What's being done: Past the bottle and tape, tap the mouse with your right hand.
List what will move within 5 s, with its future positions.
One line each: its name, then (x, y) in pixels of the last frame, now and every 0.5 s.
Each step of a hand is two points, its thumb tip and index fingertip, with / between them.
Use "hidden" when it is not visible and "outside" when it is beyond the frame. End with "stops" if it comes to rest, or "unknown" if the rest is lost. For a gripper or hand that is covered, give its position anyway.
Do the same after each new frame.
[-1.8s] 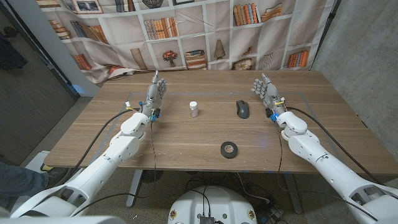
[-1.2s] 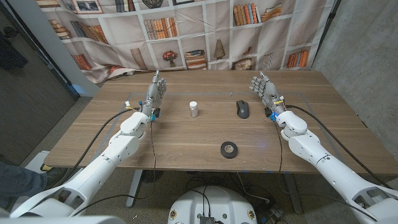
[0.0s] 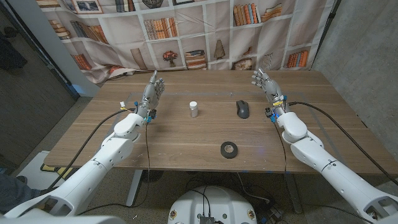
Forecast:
right robot hand: (259, 68)/(254, 72) (260, 67)/(252, 77) (260, 67)/(251, 81) (259, 67)/(256, 76) (258, 67)/(260, 72) (259, 67)/(255, 77) (257, 69)/(253, 82) (252, 70)/(251, 85) (244, 72)/(246, 87) (237, 76)/(241, 90) (234, 81)/(239, 93)

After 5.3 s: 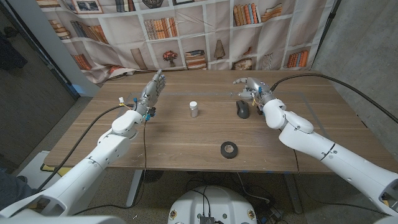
right robot hand: (233, 83)/(239, 95) (233, 85)/(239, 97) (234, 89)/(240, 100) (235, 94)/(241, 103) (237, 96)/(241, 106) (238, 98)/(241, 108) (239, 100)/(241, 109) (239, 100)/(241, 109) (239, 100)/(241, 108) (239, 94)/(241, 104) (239, 88)/(242, 100)

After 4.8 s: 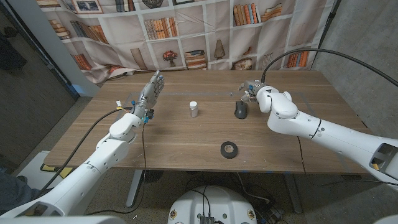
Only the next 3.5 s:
right robot hand: (239, 90)/(242, 101) (238, 86)/(242, 99) (238, 83)/(242, 97) (238, 83)/(239, 92) (239, 82)/(236, 86) (242, 79)/(235, 80) (247, 74)/(239, 78) (252, 68)/(244, 75)

